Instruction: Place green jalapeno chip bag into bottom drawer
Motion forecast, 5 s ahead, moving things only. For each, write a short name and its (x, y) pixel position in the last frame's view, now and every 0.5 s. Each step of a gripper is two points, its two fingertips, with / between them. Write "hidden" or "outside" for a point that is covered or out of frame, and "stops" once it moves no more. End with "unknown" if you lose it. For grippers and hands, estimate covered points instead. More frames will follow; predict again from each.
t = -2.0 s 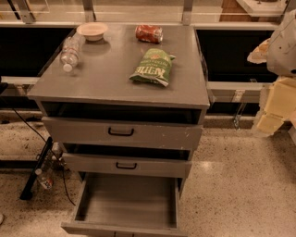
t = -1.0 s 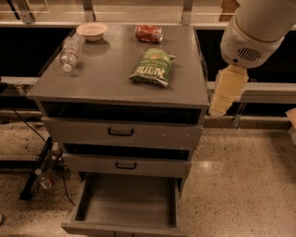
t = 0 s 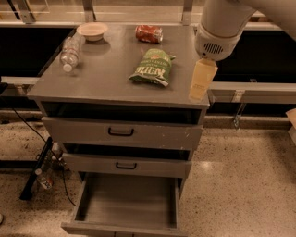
robot gripper: (195, 100)/(207, 43) (188, 87)/(200, 36) (182, 75)/(192, 30) (179, 76)/(188, 31) (185, 80)/(188, 38) (181, 78)/(182, 40) (178, 77)/(177, 42) (173, 75)/(177, 39) (168, 72)/(177, 35) (168, 74)/(178, 35) (168, 77)/(177, 37)

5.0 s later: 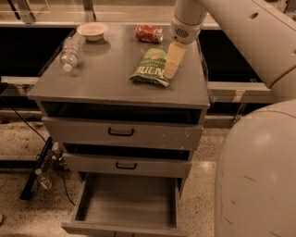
robot gripper: (168, 77)/(177, 37) (167, 76)/(176, 36) (163, 75)/(172, 36) (159, 74)/(168, 35) (153, 72)/(163, 34) (147, 70)/(159, 33) (144, 68)/(155, 31) (142, 69)/(153, 32) (139, 74)/(149, 38) (136, 77)/(147, 42) (138, 74)/(149, 39)

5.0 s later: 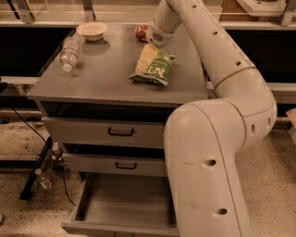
green jalapeno chip bag: (153, 67) (153, 67) (154, 67) (154, 67) (155, 68) (155, 67) (155, 67) (161, 63) (178, 54) (192, 40) (204, 24)
robot gripper: (138, 74)/(149, 39) (138, 74)/(149, 40) (138, 74)/(149, 42) (140, 75)/(150, 46) (143, 76)/(151, 51) (143, 75)/(148, 61) (143, 75)/(146, 65) (148, 69)/(151, 61) (163, 56)/(166, 49) (175, 43)/(178, 35) (183, 26)/(186, 18)

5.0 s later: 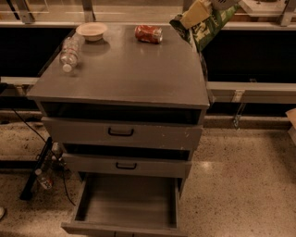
green jalapeno chip bag: (204, 24) (201, 21) (208, 30) (220, 44) (232, 57) (227, 72) (222, 87) (229, 99) (229, 126) (207, 142) (191, 148)
robot gripper: (183, 26)/(186, 18) (180, 23)/(183, 15) (187, 30)/(190, 21) (199, 41)/(202, 33) (210, 53)/(213, 44) (207, 68)/(209, 59) (203, 82)/(205, 75) (210, 94)/(212, 85) (210, 118)/(212, 109) (190, 134)/(192, 126) (178, 138)/(180, 131)

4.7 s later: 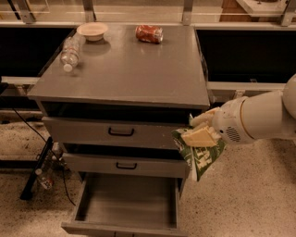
green jalapeno chip bag: (200, 148) (187, 149) (179, 153) (174, 161) (169, 169) (167, 170) (161, 172) (154, 175) (148, 181) (144, 186) (140, 192)
robot gripper: (183, 139)/(185, 132) (176, 137)/(177, 131) (170, 140)/(172, 134) (165, 148)/(167, 142) (160, 156)/(162, 151) (158, 158)/(160, 153) (154, 160)/(155, 155) (148, 165)/(150, 160) (143, 171)/(145, 166) (140, 177)/(141, 172) (136, 182)/(138, 178)

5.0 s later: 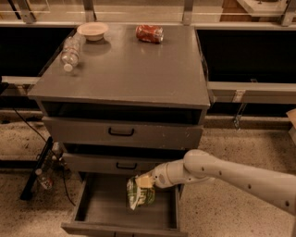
green jalapeno chip bag: (140, 192) (138, 193) (136, 195) (136, 198) (137, 204) (136, 206) (135, 207) (134, 207) (133, 208) (133, 211) (134, 214)
robot gripper: (136, 182)/(138, 178) (135, 184)/(136, 181) (133, 187)/(134, 183) (132, 189)/(134, 185) (134, 195)/(135, 191) (133, 197)/(134, 194) (133, 198)/(134, 195) (132, 198)/(133, 195) (131, 200)/(133, 196) (131, 202)/(133, 199) (131, 206)/(133, 203)

